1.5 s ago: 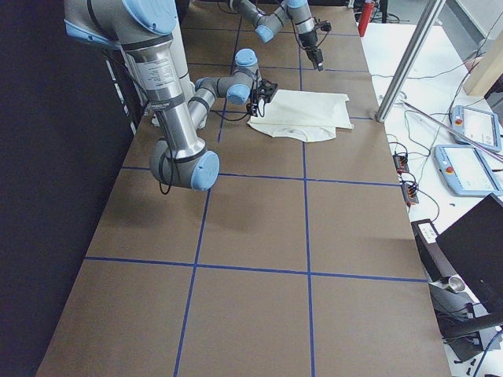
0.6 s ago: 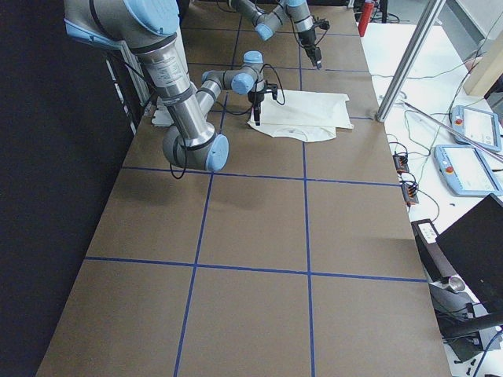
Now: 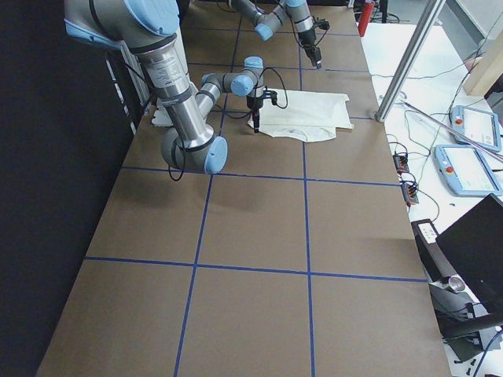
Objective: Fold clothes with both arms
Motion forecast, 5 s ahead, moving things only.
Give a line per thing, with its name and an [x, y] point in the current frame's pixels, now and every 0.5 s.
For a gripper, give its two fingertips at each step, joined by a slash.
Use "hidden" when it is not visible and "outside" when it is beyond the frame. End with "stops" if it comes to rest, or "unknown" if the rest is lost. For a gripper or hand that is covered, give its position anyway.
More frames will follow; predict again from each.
cream T-shirt: [301, 113] [301, 113] [301, 113] [301, 113] [301, 113] [300, 113] [297, 114] [295, 115] [293, 115] [291, 116] [287, 117]
robot's left gripper: [315, 67]/[319, 69] [315, 67]/[319, 69] [315, 66]/[319, 68] [315, 66]/[319, 68] [314, 66]/[319, 69] [314, 67]/[319, 69] [314, 67]/[318, 69] [303, 68]/[307, 69] [261, 79]/[266, 81] [244, 89]/[249, 92] [243, 92]/[247, 95]
robot's right gripper: [255, 124]/[256, 133] [252, 127]/[254, 137] [257, 118]/[253, 129] [256, 119]/[250, 127] [253, 123]/[248, 129] [252, 124]/[248, 129] [250, 122]/[249, 122] [246, 118]/[246, 119] [240, 121]/[240, 121] stops

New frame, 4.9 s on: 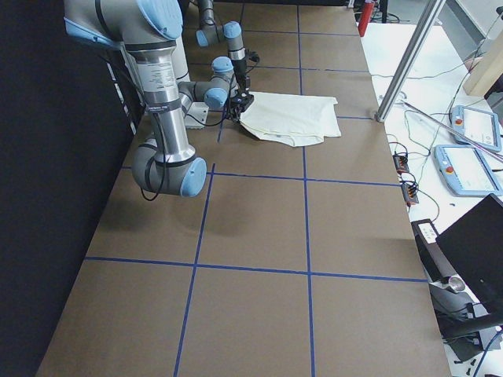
cream T-shirt: [289, 117] [281, 117] [273, 117] [272, 117] [277, 118] [281, 121] [284, 123] [288, 126] stops
robot's left gripper: [243, 92]/[247, 94] [245, 93]/[245, 93] [242, 82]/[242, 82] [240, 79]/[240, 79] [262, 73]/[262, 73] [284, 83]/[284, 83] [295, 93]/[296, 93] [302, 95]/[302, 95] [304, 93]/[306, 95] [305, 92]/[307, 94] [301, 102]/[301, 103]
robot's right gripper: [239, 122]/[239, 123] [238, 121]/[238, 122] [226, 116]/[226, 117] [221, 108]/[221, 108] [245, 109]/[245, 109] [272, 119]/[272, 119] [287, 130]/[286, 131] [295, 138]/[295, 138] [298, 140]/[297, 141] [306, 124]/[298, 136] [301, 118]/[293, 132]

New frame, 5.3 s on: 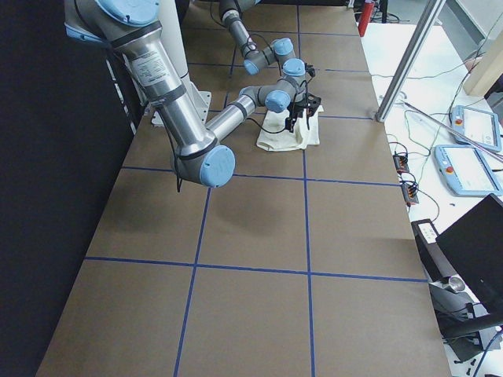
robot's left gripper: [304, 109]/[304, 109] [316, 106]/[316, 106] [301, 101]/[301, 101] [285, 103]/[285, 103] [286, 100]/[286, 100] [295, 90]/[295, 91] [298, 77]/[298, 77] [301, 65]/[301, 65] [298, 59]/[298, 59] stops
robot's right gripper: [300, 118]/[292, 132] [297, 120]/[288, 134] [295, 121]/[287, 134] [295, 119]/[287, 133] [295, 118]/[287, 132] [294, 117]/[286, 131] [291, 110]/[282, 123] [287, 111]/[284, 115] [291, 112]/[291, 112] [307, 119]/[307, 119] [325, 125]/[325, 125]

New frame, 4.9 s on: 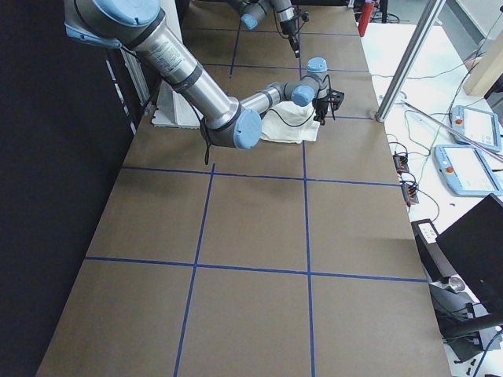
robot's left gripper: [298, 58]/[298, 58] [298, 58]/[298, 58] [301, 43]/[301, 43] [302, 15]/[302, 15] outside/[297, 1] outside outside outside outside outside outside
robot's right gripper: [322, 125]/[322, 125] [328, 128]/[328, 128] [331, 160]/[331, 160] [324, 219]/[324, 219] [305, 238]/[305, 240] [287, 229]/[286, 249] [284, 230]/[282, 257] stops

